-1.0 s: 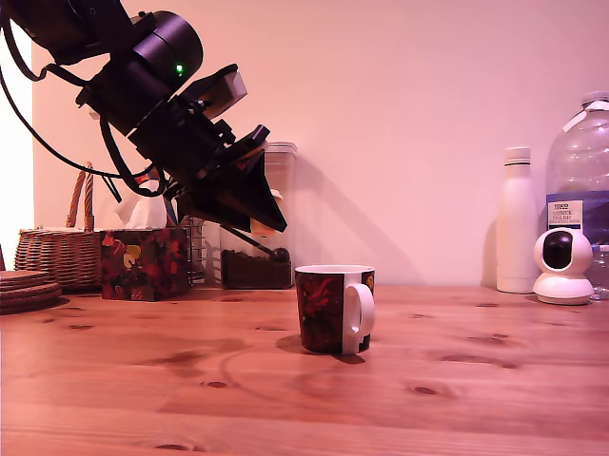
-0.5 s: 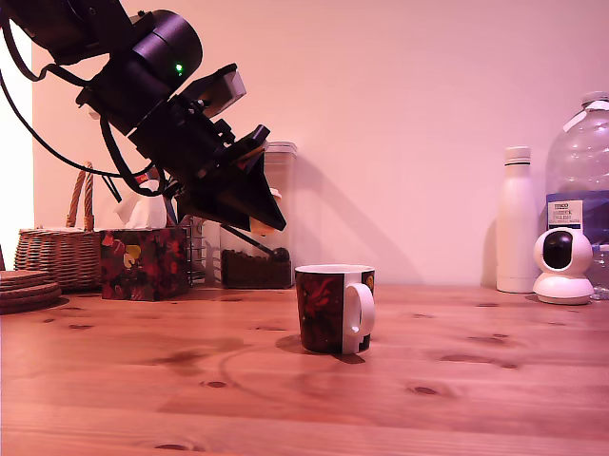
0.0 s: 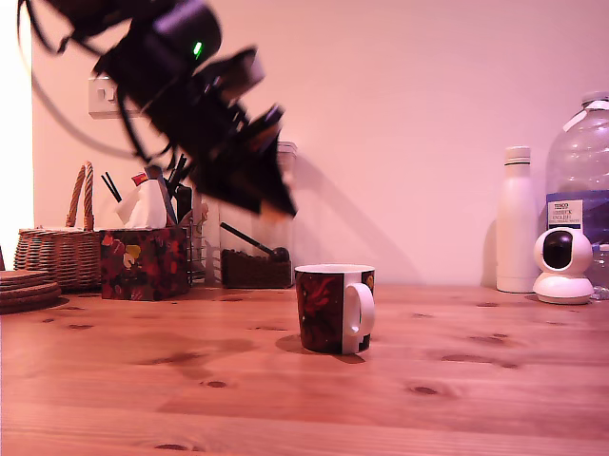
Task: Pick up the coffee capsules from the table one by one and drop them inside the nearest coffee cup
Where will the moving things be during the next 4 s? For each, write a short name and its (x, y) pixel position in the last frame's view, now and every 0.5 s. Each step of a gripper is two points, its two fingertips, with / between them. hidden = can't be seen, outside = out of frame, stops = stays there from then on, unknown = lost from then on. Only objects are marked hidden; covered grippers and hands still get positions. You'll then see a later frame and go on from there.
beige coffee capsule: (275, 198) (282, 185) (311, 200) (329, 227) (336, 246) hidden hidden hidden hidden
gripper: (281, 218)/(294, 214) (284, 205)/(298, 202) (314, 240)/(328, 239) (326, 250)/(340, 250) (329, 267)/(343, 267) (325, 263)/(348, 265) (317, 259)/(356, 265) (362, 206)/(378, 204) (371, 122)/(371, 122)

